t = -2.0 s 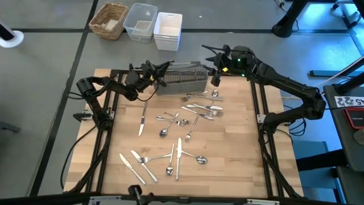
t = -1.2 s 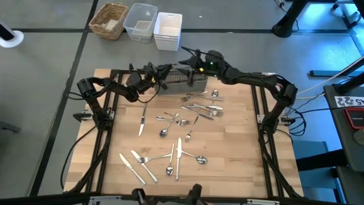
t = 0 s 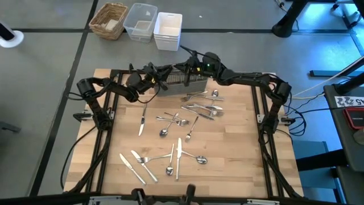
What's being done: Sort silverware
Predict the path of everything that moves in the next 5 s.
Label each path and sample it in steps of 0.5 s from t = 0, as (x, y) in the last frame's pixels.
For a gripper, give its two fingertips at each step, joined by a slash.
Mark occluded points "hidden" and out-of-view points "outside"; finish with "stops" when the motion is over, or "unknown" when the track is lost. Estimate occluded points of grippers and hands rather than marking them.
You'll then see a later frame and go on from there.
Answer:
silver utensil: (179, 66) (175, 65) (173, 67) (170, 69) (166, 71) (162, 73) (162, 75) stops
robot's left gripper: (171, 66)/(172, 68) (167, 61)/(168, 63) (168, 63)/(169, 65) (171, 67)/(172, 69) (163, 61)/(163, 65) (166, 65)/(166, 69) (164, 68)/(163, 72) (159, 91)/(158, 93) (172, 112)/(171, 116) (171, 114)/(171, 119) (171, 117)/(170, 121)
robot's right gripper: (174, 66)/(174, 66) (172, 64)/(172, 64) (173, 65)/(173, 65) (174, 65)/(174, 65) (170, 69)/(170, 69) (167, 74)/(168, 72) (168, 71)/(169, 66) (187, 64)/(188, 59) (202, 62)/(204, 57) (210, 73)/(211, 68) (213, 80)/(214, 75)

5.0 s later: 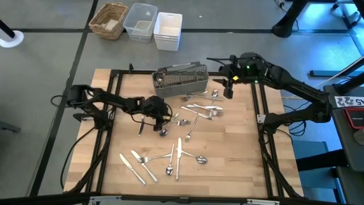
large silver fork: (171, 121) (171, 121) (173, 120) (174, 116) (174, 100) (174, 83) (173, 75) (173, 69) (174, 69) stops
robot's left gripper: (171, 117)/(170, 121) (170, 118)/(169, 123) (170, 121)/(170, 121) (172, 120)/(172, 120) (179, 109)/(179, 110) (178, 83)/(178, 84) (174, 75)/(175, 76) (171, 70)/(172, 71) (176, 72)/(176, 73) stops
robot's right gripper: (213, 80)/(214, 75) (214, 82)/(215, 77) (214, 82)/(215, 77) (214, 82)/(215, 77) (211, 83)/(212, 79) (199, 83)/(200, 79) (182, 68)/(184, 64) (177, 62)/(179, 58) (176, 65)/(178, 61) (176, 70)/(178, 66) (177, 70)/(178, 66)

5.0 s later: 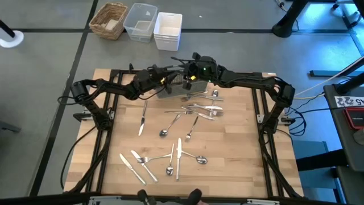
large silver fork: (176, 71) (172, 74) (171, 76) stops
round silver spoon: (169, 126) (169, 126) (169, 126) (169, 126) (169, 126) (169, 126) (169, 126) (169, 126) (169, 124) (165, 115) (159, 90)
robot's left gripper: (175, 71)/(177, 74) (175, 67)/(177, 70) (181, 103)/(179, 105) (173, 131)/(173, 132) (174, 122)/(176, 124) (171, 124)/(172, 127) (169, 125)/(171, 127) (168, 124)/(171, 128) (168, 126)/(168, 126) (159, 115)/(159, 115) (145, 76)/(145, 76)
robot's right gripper: (177, 70)/(178, 66) (178, 68)/(179, 64) (193, 67)/(194, 62) (208, 67)/(210, 63) (210, 70)/(212, 65) (211, 71)/(212, 66) stops

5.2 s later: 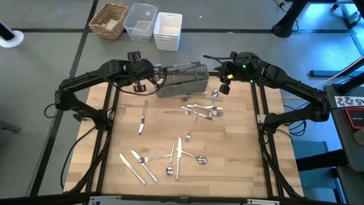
robot's left gripper: (143, 68)/(143, 68) (148, 70)/(147, 71) (152, 73)/(151, 74) (155, 74)/(153, 76) (152, 73)/(151, 77) (155, 85)/(157, 88) (156, 99)/(159, 102) (156, 112)/(159, 115) (154, 122)/(157, 125) stops
robot's right gripper: (213, 74)/(214, 70) (213, 75)/(215, 70) (213, 75)/(215, 70) (214, 76)/(215, 71) (210, 85)/(211, 81) (203, 102)/(201, 98) (198, 122)/(195, 119) (193, 131)/(189, 129) (192, 133)/(189, 131) stops

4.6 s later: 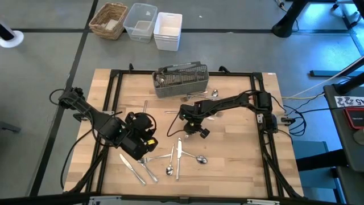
small silver fork: (192, 130) hidden (188, 125) (171, 97) (161, 76) (161, 72) (160, 74) stops
robot's left gripper: (153, 125)/(156, 128) (154, 124)/(156, 127) (152, 124)/(155, 127) (146, 128)/(148, 131) (146, 125)/(148, 128) (146, 122)/(149, 125) (147, 118)/(151, 121) (148, 117)/(151, 120) (150, 117)/(153, 120) (152, 128)/(155, 130) (157, 139)/(160, 143)
robot's right gripper: (190, 134)/(190, 133) (190, 134)/(190, 134) (189, 133)/(189, 133) (174, 122)/(174, 122) (163, 81)/(163, 81) (163, 70)/(163, 70) (167, 78)/(167, 78) (169, 78)/(169, 76) (171, 79)/(171, 78) (181, 81)/(181, 79) (195, 95)/(194, 94)

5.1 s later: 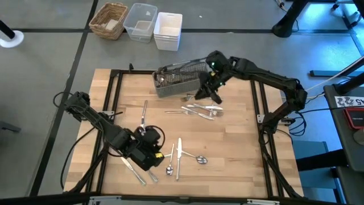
oval silver spoon: (171, 161) (171, 161) (171, 161) (171, 161) (171, 161) (170, 157) (168, 148) (166, 138) (159, 99) hidden hidden
robot's left gripper: (159, 143)/(162, 146) (167, 161)/(170, 163) (172, 161)/(175, 162) (171, 159)/(175, 160) (170, 161)/(174, 162) (170, 162)/(171, 162) (170, 162)/(171, 162) (167, 138)/(167, 138) (157, 86)/(157, 86) (147, 66)/(147, 66) (146, 67)/(146, 67)
robot's right gripper: (196, 100)/(195, 99) (199, 120)/(198, 118) (210, 122)/(209, 120) (220, 121)/(218, 119) (221, 120)/(220, 118) (221, 119)/(220, 117) (221, 119)/(220, 117) (222, 116)/(221, 114) (223, 113)/(222, 111) (217, 103)/(216, 101) (217, 103)/(216, 101)

